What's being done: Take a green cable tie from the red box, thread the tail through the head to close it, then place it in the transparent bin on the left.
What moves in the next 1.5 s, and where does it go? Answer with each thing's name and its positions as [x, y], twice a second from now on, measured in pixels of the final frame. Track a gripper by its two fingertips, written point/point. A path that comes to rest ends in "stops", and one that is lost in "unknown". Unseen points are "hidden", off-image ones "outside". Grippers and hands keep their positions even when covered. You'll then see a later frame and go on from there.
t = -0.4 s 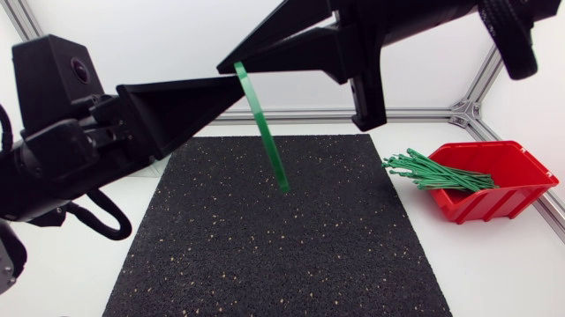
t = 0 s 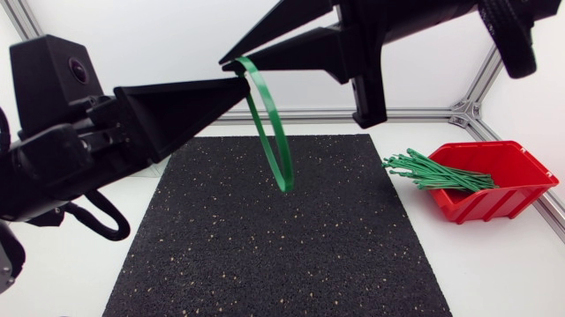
green cable tie: [268, 124] [250, 131] [263, 156] [266, 179]
robot's left gripper: [251, 87]/[251, 87] [245, 93]/[245, 93] [261, 118]/[261, 118] [266, 147]/[266, 147]
robot's right gripper: [214, 62]/[218, 69] [216, 25]/[234, 70] [248, 12]/[264, 60] [257, 87]/[273, 115]

